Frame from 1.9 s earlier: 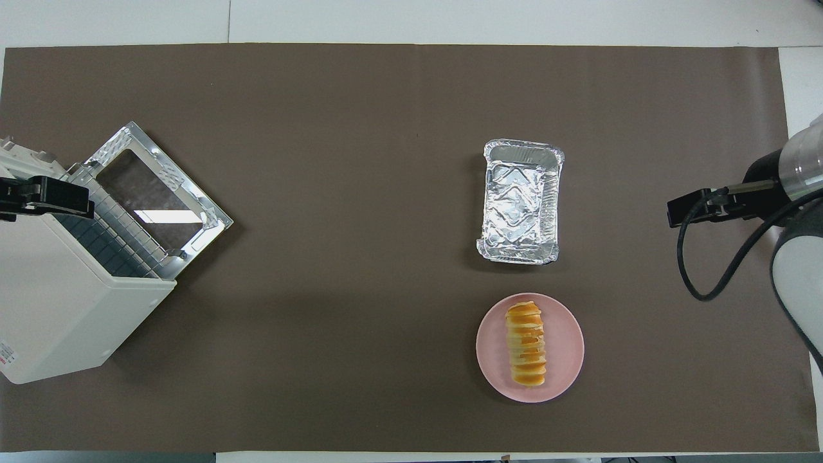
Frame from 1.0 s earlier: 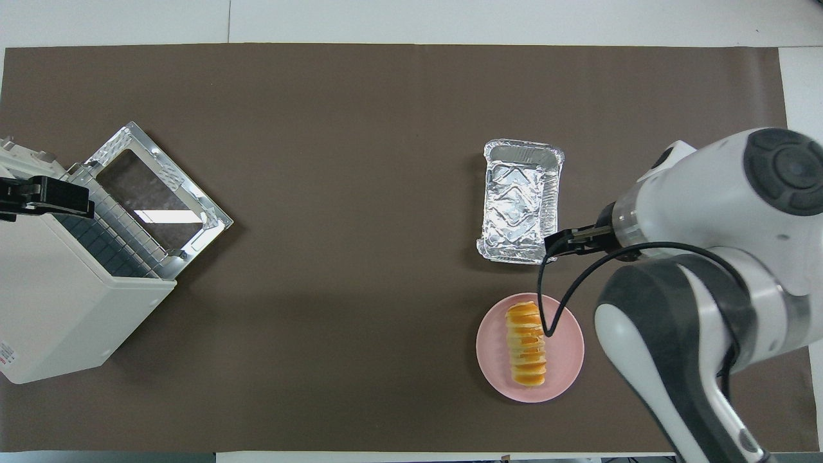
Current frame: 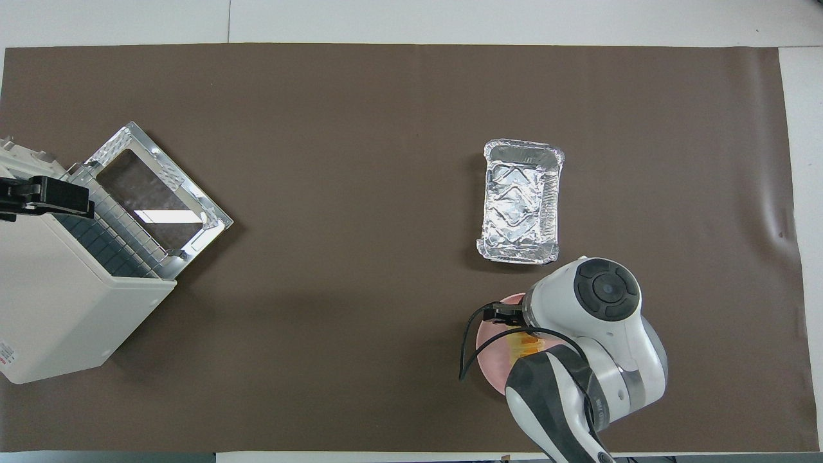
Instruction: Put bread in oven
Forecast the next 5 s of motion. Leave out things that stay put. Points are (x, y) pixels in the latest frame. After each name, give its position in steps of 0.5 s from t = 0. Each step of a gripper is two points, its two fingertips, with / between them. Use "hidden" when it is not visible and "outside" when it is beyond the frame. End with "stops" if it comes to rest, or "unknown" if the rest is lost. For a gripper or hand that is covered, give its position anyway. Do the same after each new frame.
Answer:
ridged golden bread loaf: (526, 343) (526, 343) (526, 343) (540, 318) (521, 245) (505, 199) (503, 203) (503, 203) (503, 203) (499, 198) (462, 175)
aluminium foil tray: (521, 202) (521, 202) (521, 202) (521, 202) (521, 202) (520, 202) (518, 205) (518, 205) (519, 205) (515, 199) (474, 175)
robot's right gripper: (543, 323)/(496, 318) (545, 342)/(500, 337) (530, 342)/(516, 340) (541, 319)/(535, 318) (539, 211)/(534, 210) (508, 195)/(503, 195) (515, 200)/(495, 198) (569, 189)/(523, 185) (571, 210)/(536, 207) (552, 208)/(550, 208) (502, 176)/(501, 176)

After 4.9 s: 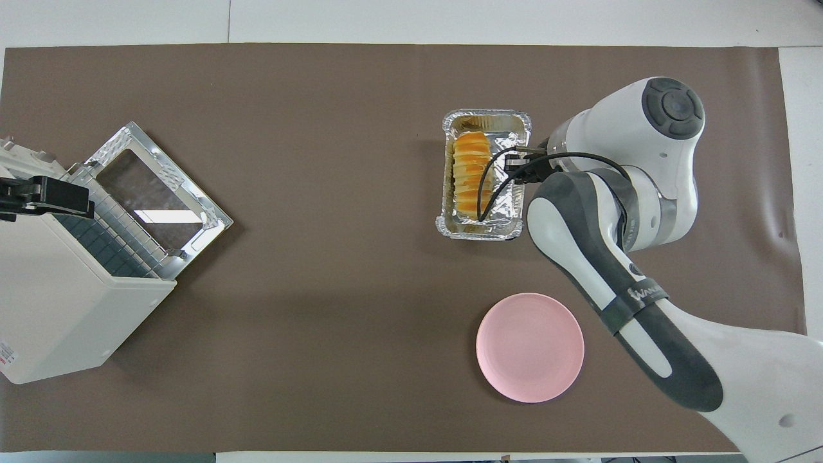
ridged golden bread loaf: (472, 175) (401, 177) (349, 180) (347, 181) (347, 181) (347, 181) (347, 181) (347, 181) hidden hidden (344, 181)
aluminium foil tray: (484, 175) (410, 177) (356, 180) stops
robot's left gripper: (85, 209)/(11, 213) (85, 209)/(11, 213) (85, 209)/(11, 213) (85, 209)/(11, 213) (85, 210)/(11, 214) (112, 218)/(39, 220) (253, 184)/(190, 187) (376, 181)/(325, 180) (404, 192)/(358, 193) (408, 188)/(362, 193) (405, 194)/(376, 202)
robot's right gripper: (517, 179)/(516, 179) (414, 179)/(413, 179) (393, 188)/(385, 187) (473, 154)/(425, 152) (646, 141)/(583, 142) (701, 162)/(636, 164) (703, 176)/(638, 179) (712, 175)/(646, 181) (720, 176)/(654, 181) (728, 174)/(661, 180) (738, 174)/(668, 180)

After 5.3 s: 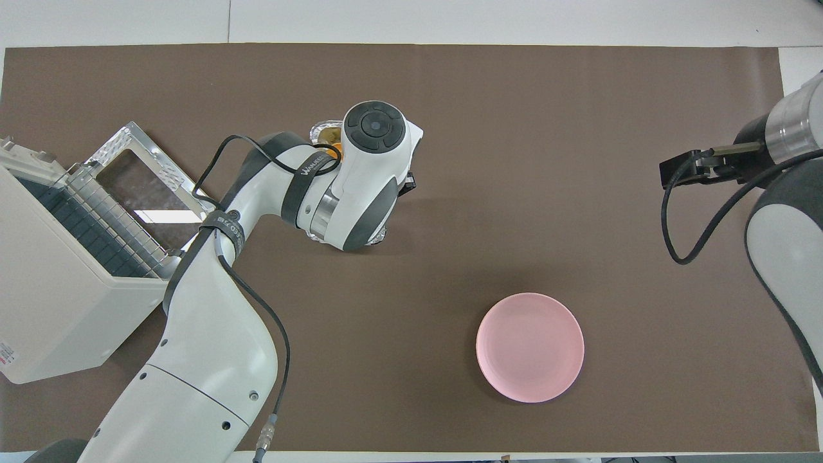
ridged golden bread loaf: (339, 181) (241, 171) (140, 172) (96, 207) (83, 223) (75, 226) stops
aluminium foil tray: (348, 183) (245, 169) (142, 168) (99, 205) (84, 216) (74, 219) stops
robot's left gripper: (382, 198)/(377, 200) (287, 157)/(286, 158) (176, 142)/(175, 142) (143, 185)/(142, 185) (129, 211)/(128, 212) (113, 218)/(112, 218) (120, 201)/(94, 217) (120, 148)/(69, 178) (74, 142)/(4, 169) (48, 203)/outside (57, 220)/outside

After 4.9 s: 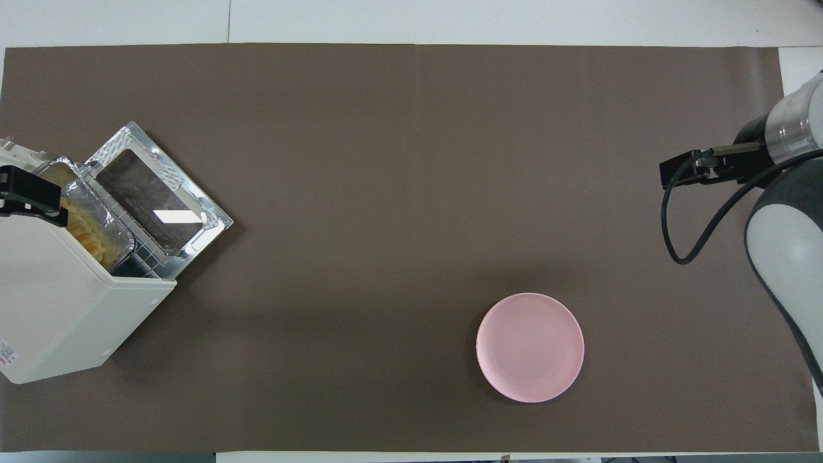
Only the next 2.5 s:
robot's left gripper: (58, 218)/outside (65, 231)/outside (69, 223)/outside (68, 208)/outside (77, 211)/(4, 221) (91, 218)/(20, 227)

